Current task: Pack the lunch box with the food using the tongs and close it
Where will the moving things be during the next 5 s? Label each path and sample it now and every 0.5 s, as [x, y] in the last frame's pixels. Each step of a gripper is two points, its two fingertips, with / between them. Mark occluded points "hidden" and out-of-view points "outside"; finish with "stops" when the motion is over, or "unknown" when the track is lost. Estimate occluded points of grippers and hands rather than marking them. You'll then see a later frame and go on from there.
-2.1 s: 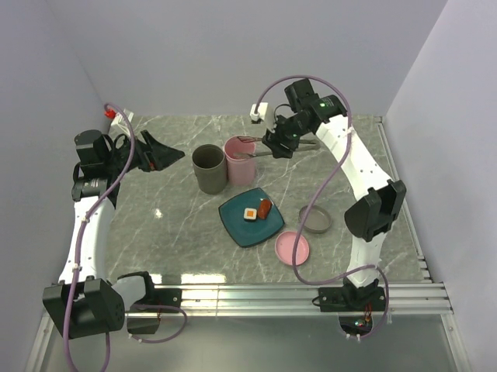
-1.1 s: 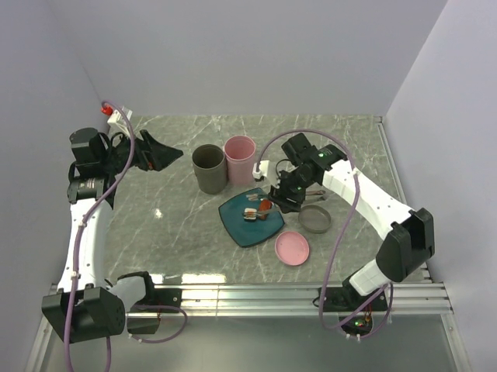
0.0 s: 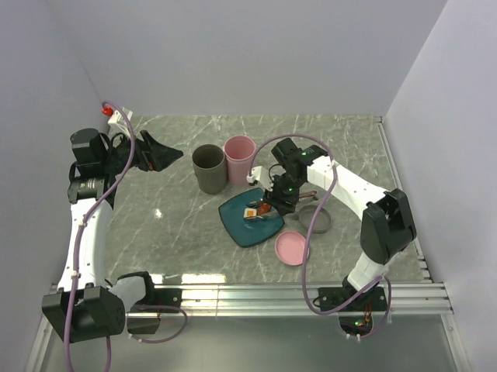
metal tongs: [281, 205] [280, 198] [270, 139] [269, 140] [270, 140] [293, 174] [313, 215] [305, 213] [294, 204] [284, 196] [287, 182]
white and orange sushi piece: [250, 214] [246, 205] [232, 133] [235, 135] hidden hidden hidden hidden hidden hidden hidden
robot's right gripper: [281, 215]/[282, 202] [278, 206]/[279, 198] [269, 146]/[272, 136] [267, 148]/[271, 140] [266, 149]/[272, 138] [301, 178]/[304, 170] [313, 226]/[315, 219] [305, 223]/[306, 216] [292, 215]/[294, 208] [280, 206]/[281, 197] [289, 190]/[287, 176]

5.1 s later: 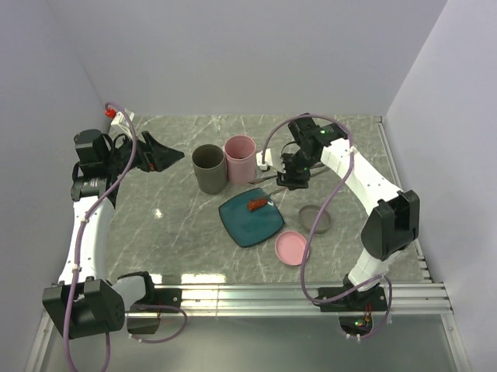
metal tongs: [287, 180] [286, 183] [285, 187] [284, 184] [272, 167] [244, 144] [236, 148] [235, 154] [238, 148] [259, 134] [339, 153]
reddish-brown food piece: [257, 203] [257, 203] [257, 203] [257, 200] [241, 180] [205, 146] [201, 148] [203, 154] [205, 154] hidden hidden
robot's right gripper: [290, 190]/[287, 175] [290, 195]/[285, 181] [289, 195]/[285, 183] [289, 195]/[286, 187] [275, 167]/[273, 159] [240, 148]/[240, 139] [231, 152]/[233, 144] [235, 165]/[237, 156] [236, 160]/[238, 149] [255, 134]/[260, 124] [335, 157]/[343, 154]

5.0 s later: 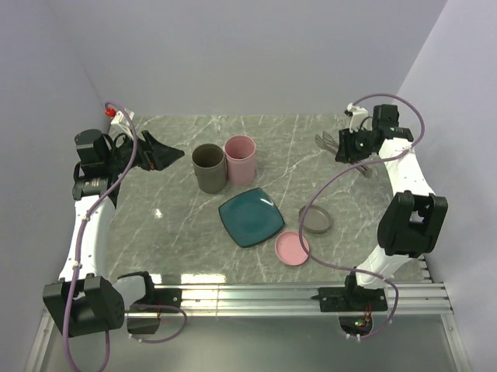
metal tongs: [344, 154] [346, 168] [347, 175] [345, 182] [344, 187] stops
grey round lid: [315, 219] [315, 219] [315, 219] [315, 219] [315, 219] [315, 219] [315, 219] [315, 219] [313, 211] [300, 187] [270, 154]
robot's left gripper: [168, 150]/[183, 151] [168, 150]/[183, 153] [167, 151]/[183, 155] [167, 150]/[182, 155] [166, 150]/[182, 155] [167, 150]/[182, 155] [168, 153]/[183, 159] [169, 157]/[184, 162] [168, 157]/[183, 162] [148, 134]/[170, 140] [180, 142]/[184, 139]
robot's right gripper: [336, 159]/[344, 157] [341, 170]/[350, 169] [338, 183]/[353, 181] [336, 188]/[354, 186] [334, 193]/[355, 191] [339, 181]/[356, 168] [320, 236]/[321, 217] [313, 233]/[313, 217] [313, 234]/[313, 230] [305, 187]/[305, 187] [273, 166]/[273, 166]

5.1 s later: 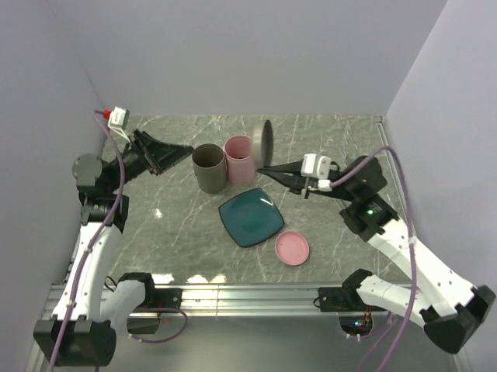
grey round lid: [262, 145] [232, 152] [222, 155] [220, 157] [220, 156] [220, 158] [213, 134] [204, 133] [207, 151] stops
robot's left gripper: [190, 147]/[192, 146] [209, 157]/[206, 155] [214, 158]/[210, 158] [214, 156]/[210, 157] [214, 158]/[210, 158] [211, 158]/[211, 158] [204, 127]/[204, 127] [201, 136]/[201, 136] [209, 149]/[209, 149] [210, 153]/[210, 153] [210, 153]/[210, 153]
robot's right gripper: [257, 167]/[257, 167] [225, 176]/[225, 176] [220, 178]/[220, 178] [217, 180]/[217, 180] [214, 180]/[214, 180] [212, 188]/[213, 174] [247, 167]/[261, 139] [282, 166]/[301, 148] [284, 168]/[303, 151] stops

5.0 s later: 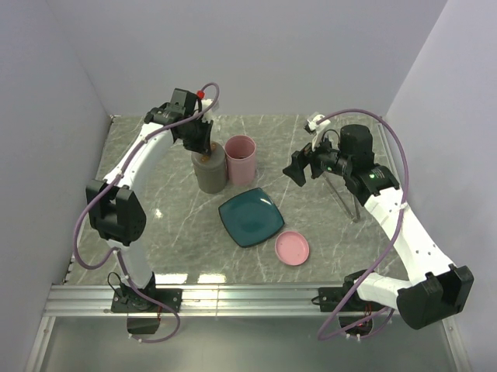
grey round lid: [208, 154] [208, 154] [208, 155] [193, 157] [167, 159] [149, 161] stops
grey cylindrical container: [210, 168] [210, 168] [210, 168] [195, 170] [171, 173] [155, 174] stops
pink round lid: [292, 248] [292, 248] [292, 248] [292, 248] [292, 248] [292, 248] [292, 248] [292, 248] [292, 248] [282, 221] [274, 188]
robot's left gripper: [210, 153]/[210, 153] [209, 154]/[209, 154] [208, 156]/[209, 156] [193, 157]/[193, 157] [153, 161]/[153, 161] [139, 165]/[152, 166] [135, 153]/[155, 156] [135, 132]/[157, 134] [139, 127]/[163, 128] [145, 131]/[168, 133] [168, 134]/[184, 140]
robot's right gripper: [284, 170]/[302, 152] [284, 172]/[302, 154] [285, 173]/[302, 155] [285, 176]/[302, 157] [285, 179]/[302, 161] [286, 183]/[302, 164] [296, 210]/[308, 187] [297, 269]/[295, 247] [287, 270]/[286, 254] [284, 265]/[284, 265] [280, 200]/[280, 200]

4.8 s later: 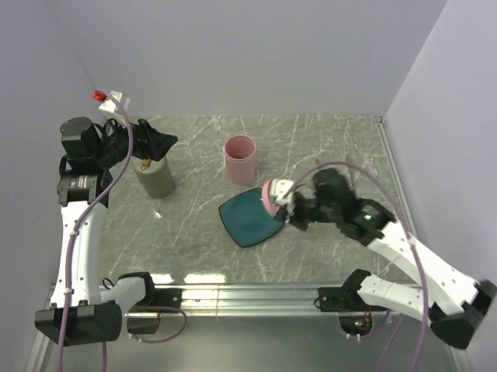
pink round lid: [273, 198] [276, 168] [256, 158] [246, 160] [246, 158] [244, 159] [246, 159] [248, 155] [240, 117] [233, 132] [238, 143]
robot's left gripper: [156, 130]/[176, 136] [204, 151]/[207, 158] [226, 158]/[222, 171] [232, 150]/[228, 161] [237, 150]/[236, 157] [238, 147]/[237, 152] [239, 149]/[238, 150] [241, 148]/[241, 148] [235, 109]/[235, 109] [234, 126]/[234, 126] [244, 137]/[244, 137]
robot's right gripper: [274, 217]/[274, 217] [271, 190]/[271, 190] [254, 176]/[254, 176] [246, 177]/[246, 177] [242, 175]/[242, 175] [238, 176]/[238, 176] [238, 174]/[238, 174] [242, 173]/[244, 158] [272, 152]/[286, 141] [283, 150]/[298, 140] [287, 150]/[303, 140]

